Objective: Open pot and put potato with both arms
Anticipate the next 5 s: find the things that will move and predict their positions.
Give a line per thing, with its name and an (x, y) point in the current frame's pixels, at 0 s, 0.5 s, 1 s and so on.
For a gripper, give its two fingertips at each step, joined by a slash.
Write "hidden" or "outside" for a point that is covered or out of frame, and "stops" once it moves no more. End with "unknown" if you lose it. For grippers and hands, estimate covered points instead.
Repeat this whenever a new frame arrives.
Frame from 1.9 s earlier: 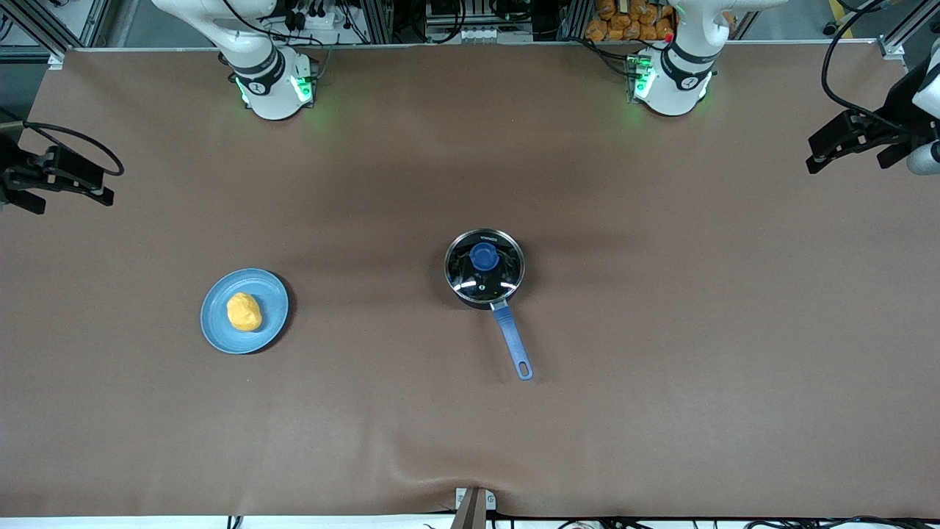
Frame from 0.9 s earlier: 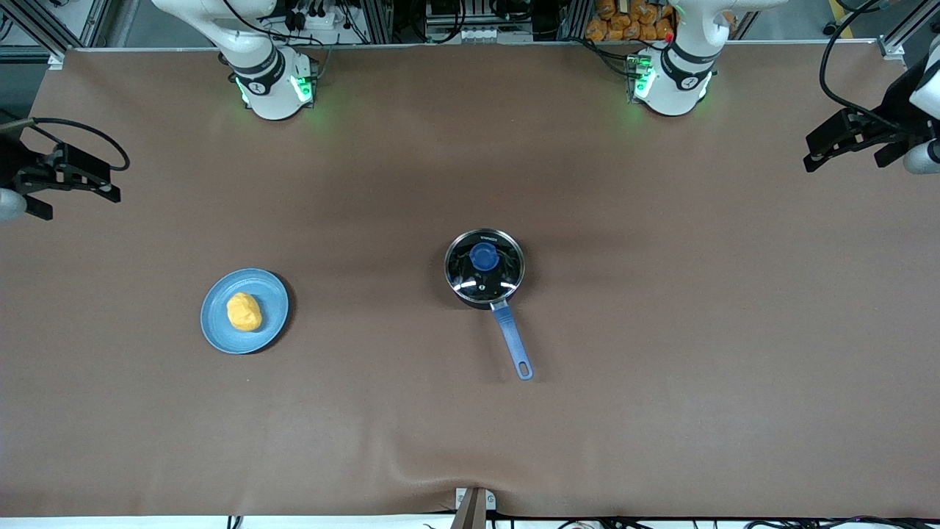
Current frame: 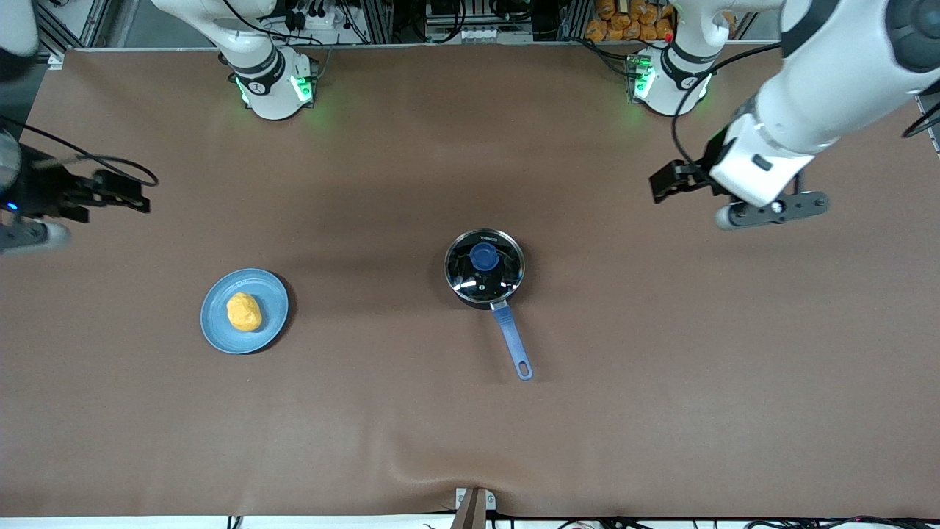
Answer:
yellow potato: (244, 312) (244, 312) (244, 312) (244, 312) (244, 312) (244, 312) (244, 312) (244, 312) (243, 314) (246, 317) (272, 309)
robot's left gripper: (657, 199)/(710, 191) (569, 213)/(620, 204) (508, 234)/(556, 226) (479, 247)/(524, 243) (471, 254)/(514, 251) (465, 259)/(507, 257) (463, 262)/(505, 259) (466, 267)/(507, 258) (466, 267)/(506, 257) (467, 267)/(504, 258) (473, 266)/(498, 260)
robot's right gripper: (92, 216)/(148, 207) (170, 272)/(214, 257) (211, 320)/(246, 296) (228, 327)/(259, 305) (227, 328)/(259, 306) (226, 328)/(258, 305) (227, 327)/(258, 305) (236, 322)/(256, 308) (235, 325)/(254, 311) (231, 333)/(252, 317) (259, 321)/(282, 306)

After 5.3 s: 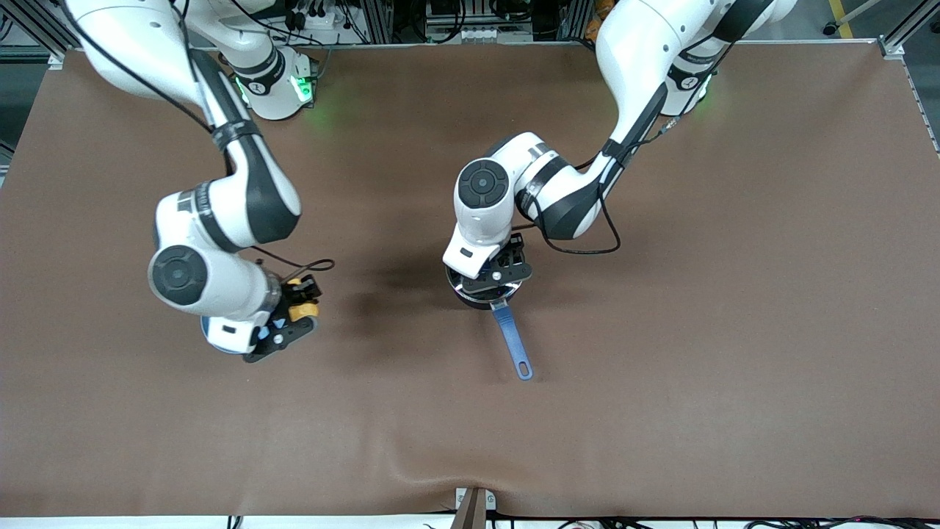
yellow potato: (300, 300) (357, 282) hidden hidden hidden hidden hidden hidden hidden (486, 266) (486, 266)
glass lid with blue knob: (485, 266) (561, 284) (686, 311) (697, 320) (694, 309) stops
robot's left gripper: (473, 266)/(498, 260) (551, 284)/(582, 279) (680, 314)/(711, 310) (692, 323)/(719, 319) (691, 312)/(716, 309) (688, 306)/(712, 303) (703, 316)/(744, 311) (728, 309)/(778, 303) (745, 293)/(798, 288) (768, 275)/(825, 269) (780, 255)/(840, 250)
robot's right gripper: (289, 313)/(313, 299) (349, 290)/(375, 281) (442, 257)/(468, 250) (474, 267)/(498, 261) (477, 270)/(500, 264) (476, 270)/(499, 265) (478, 269)/(500, 264) (473, 271)/(505, 264) (455, 271)/(496, 264) (325, 262)/(376, 258) (191, 259)/(245, 254)

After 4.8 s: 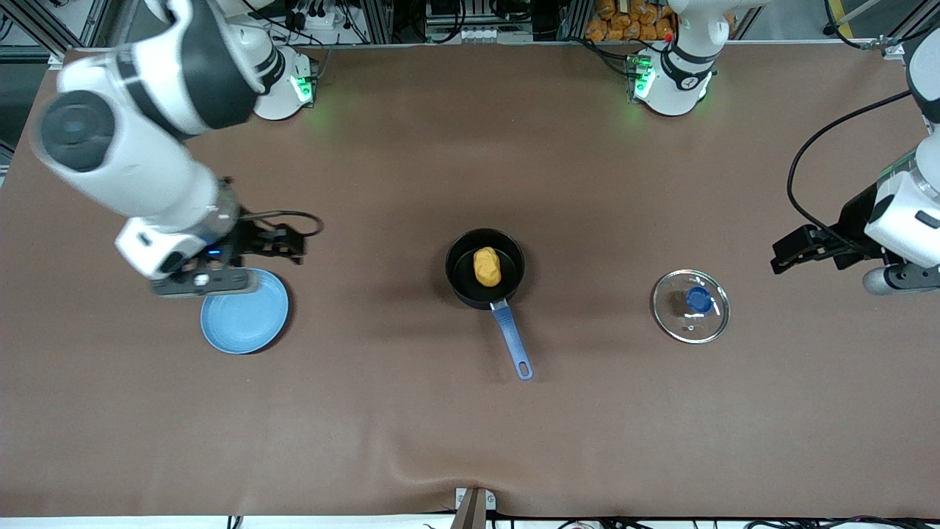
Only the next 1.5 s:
robot's left gripper: (776, 269)/(834, 264) (796, 224)/(860, 220) (814, 192)/(880, 188) (815, 184)/(882, 180)
robot's right gripper: (243, 263)/(296, 258) (144, 249)/(200, 241) (102, 247)/(161, 237) (94, 246)/(153, 236)

